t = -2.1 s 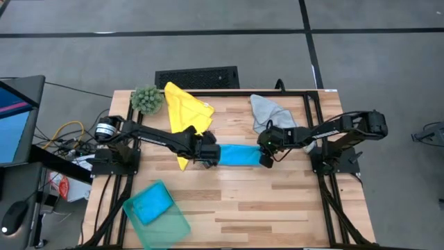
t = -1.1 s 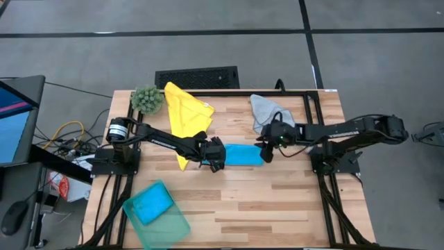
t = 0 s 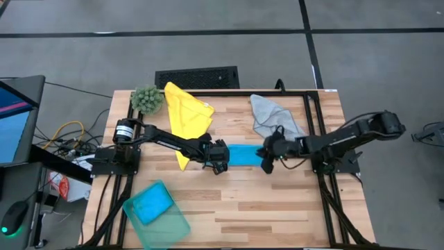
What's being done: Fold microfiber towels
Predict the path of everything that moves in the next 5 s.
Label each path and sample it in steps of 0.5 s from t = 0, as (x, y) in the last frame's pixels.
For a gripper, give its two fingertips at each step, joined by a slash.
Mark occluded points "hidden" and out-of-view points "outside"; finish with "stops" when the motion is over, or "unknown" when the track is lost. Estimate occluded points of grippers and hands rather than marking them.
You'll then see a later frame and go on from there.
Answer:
robot's left gripper: (219, 152)/(219, 153) (219, 152)/(219, 153) (233, 145)/(233, 146) (228, 148)/(228, 148) (218, 147)/(218, 147) (219, 147)/(219, 147) (223, 142)/(223, 142) (216, 165)/(216, 165) (215, 159)/(215, 159) (212, 162)/(212, 162) (217, 166)/(217, 166)
robot's right gripper: (256, 154)/(257, 150) (261, 162)/(263, 159) (254, 158)/(256, 155) (255, 147)/(258, 144) (255, 149)/(258, 146) (242, 143)/(245, 140) (243, 148)/(246, 145) (242, 148)/(245, 145) (241, 149)/(243, 146) (240, 148)/(243, 145) (243, 162)/(245, 159)

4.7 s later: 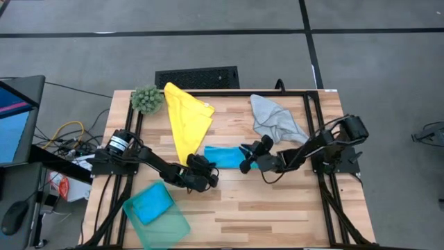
blue microfiber towel: (233, 158) (235, 159) (237, 160) (239, 162) (245, 166) (244, 169) (242, 170) (242, 170) (241, 171) stops
robot's left gripper: (215, 165)/(215, 165) (221, 168)/(221, 168) (218, 154)/(218, 154) (218, 157)/(218, 157) (222, 164)/(222, 164) (223, 165)/(223, 165) (225, 166)/(225, 166) (241, 170)/(241, 170) (244, 172)/(244, 172) (232, 169)/(232, 169) (238, 163)/(238, 163)
robot's right gripper: (239, 147)/(242, 144) (244, 163)/(247, 160) (244, 163)/(247, 160) (252, 164)/(254, 161) (276, 168)/(285, 166) (266, 174)/(276, 173) (273, 173)/(274, 173) (275, 172)/(275, 172) (267, 172)/(268, 172) (254, 169)/(255, 169) (256, 168)/(257, 167)

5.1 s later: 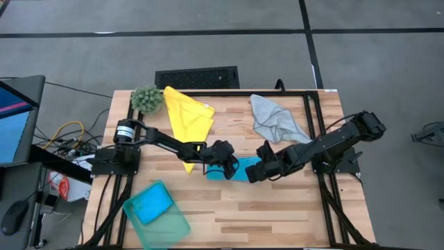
blue microfiber towel: (237, 169) (237, 169) (239, 167) (235, 166) (232, 165) (228, 164) (227, 164) (225, 163) stops
robot's left gripper: (238, 162)/(238, 162) (240, 164)/(240, 164) (242, 158)/(242, 158) (237, 155)/(237, 155) (210, 165)/(210, 165) (210, 167)/(210, 167) (215, 168)/(215, 168) (216, 167)/(216, 167) stops
robot's right gripper: (256, 168)/(257, 167) (257, 167)/(258, 167) (256, 168)/(258, 167) (256, 167)/(257, 167) (250, 167)/(251, 166) (243, 165)/(244, 165) (237, 165)/(238, 165) (235, 164)/(236, 163) (229, 164)/(231, 163) (223, 163)/(228, 160) (222, 159)/(229, 156)

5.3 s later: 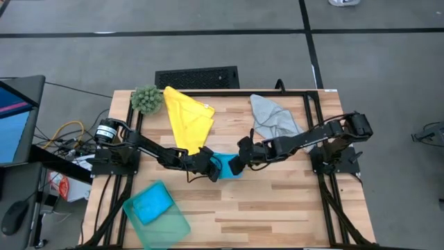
robot's left gripper: (222, 168)/(222, 168) (224, 169)/(224, 169) (224, 165)/(224, 165) (222, 164)/(222, 164) (222, 157)/(222, 157) (215, 159)/(215, 159) (204, 152)/(204, 152) (207, 173)/(208, 173) (209, 175)/(216, 174) (207, 177)/(214, 174) (212, 173)/(218, 170)
robot's right gripper: (231, 162)/(238, 158) (232, 166)/(239, 161) (228, 163)/(235, 158) (223, 166)/(229, 161) (217, 162)/(223, 157) (212, 162)/(218, 156) (215, 159)/(221, 153) (239, 165)/(244, 158) (246, 166)/(252, 158) stops

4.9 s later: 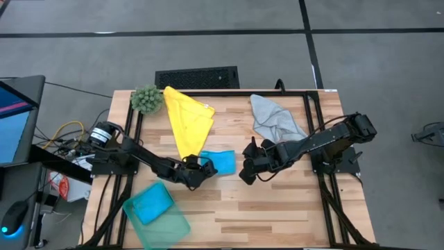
robot's left gripper: (211, 174)/(218, 171) (213, 171)/(217, 168) (218, 164)/(218, 164) (204, 164)/(204, 164) (201, 165)/(201, 165) (201, 165)/(202, 165) (204, 168)/(204, 168) (199, 167)/(203, 167) (196, 153)/(199, 153) (207, 167)/(207, 167) (203, 166)/(203, 166)
robot's right gripper: (245, 165)/(251, 157) (245, 165)/(251, 157) (245, 165)/(251, 157) (234, 168)/(239, 160) (220, 168)/(224, 161) (220, 168)/(223, 162) (224, 172)/(227, 166) (225, 172)/(228, 167) (225, 172)/(228, 166) (224, 169)/(227, 163) (223, 163)/(225, 157)

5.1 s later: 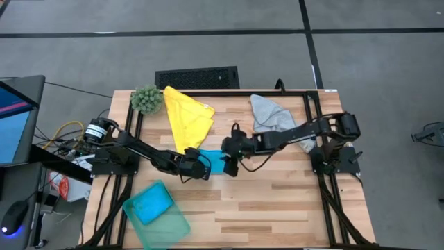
blue microfiber towel: (211, 162) (209, 160) (209, 160) (209, 161) (210, 161) (184, 185) (168, 211) (161, 228) (164, 231) (167, 233) (169, 233)
robot's left gripper: (203, 166)/(203, 166) (203, 165)/(203, 165) (203, 166)/(203, 166) (205, 167)/(205, 167) (192, 161)/(192, 161) (172, 152)/(172, 152) (166, 151)/(166, 151) (167, 152)/(167, 152) (168, 153)/(168, 153) stops
robot's right gripper: (220, 159)/(222, 152) (214, 158)/(214, 146) (215, 161)/(216, 151) (216, 161)/(216, 160) (213, 160)/(213, 159) (189, 179)/(189, 178) (165, 224)/(165, 223) (166, 220)/(166, 219) (168, 223)/(167, 222) (170, 228)/(169, 228) (175, 230)/(175, 229)

